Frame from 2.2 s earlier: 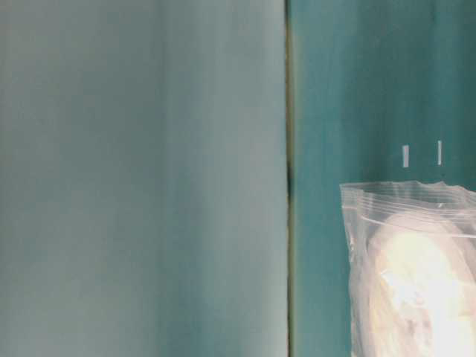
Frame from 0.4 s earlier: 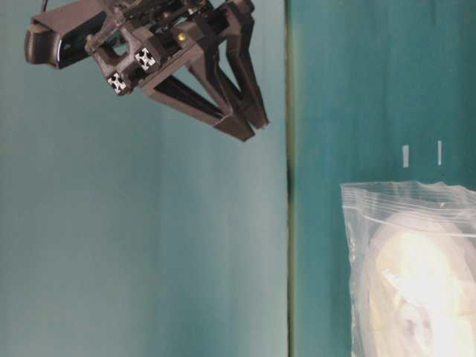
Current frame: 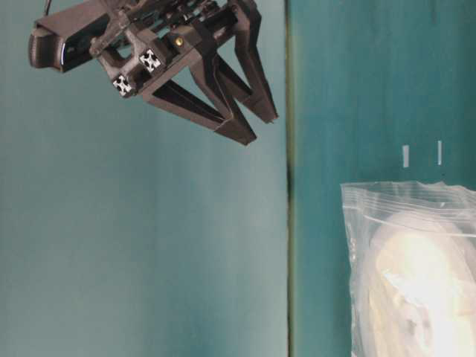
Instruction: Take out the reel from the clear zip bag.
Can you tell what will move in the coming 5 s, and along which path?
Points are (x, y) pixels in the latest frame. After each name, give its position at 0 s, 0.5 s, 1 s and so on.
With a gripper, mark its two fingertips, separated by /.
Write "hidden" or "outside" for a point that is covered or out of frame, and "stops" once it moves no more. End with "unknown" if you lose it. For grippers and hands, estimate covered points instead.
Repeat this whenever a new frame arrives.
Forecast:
white component reel: (421, 327) (421, 327) (421, 327) (421, 327) (421, 327) (419, 324) (417, 317) (416, 316) (416, 321) stops
black robot gripper: (251, 141)/(274, 120) (253, 141)/(276, 120) (255, 142)/(277, 120) (255, 143)/(278, 120) (256, 143)/(279, 120) (290, 137)/(312, 110) (358, 163)/(378, 128) (384, 209)/(403, 175) (392, 227)/(409, 193) (395, 242)/(410, 209) (393, 239)/(402, 218)

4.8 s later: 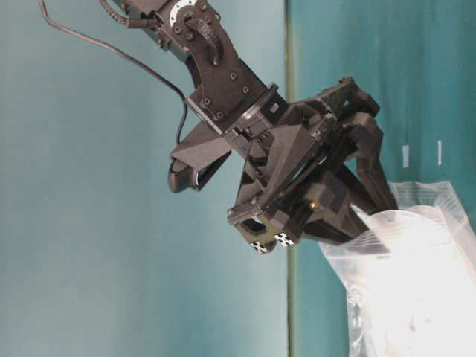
white component reel: (416, 327) (418, 321) (420, 269) (422, 202) (422, 160) (423, 121) (424, 85) (424, 58) (424, 41) (424, 28) (424, 28)
clear zip bag: (414, 322) (416, 321) (421, 320) stops
black robot gripper: (386, 245)/(399, 217) (402, 231)/(406, 219) (408, 182)/(405, 169) (412, 116)/(409, 101) (414, 75)/(411, 58) (413, 34)/(410, 17) outside outside outside outside outside

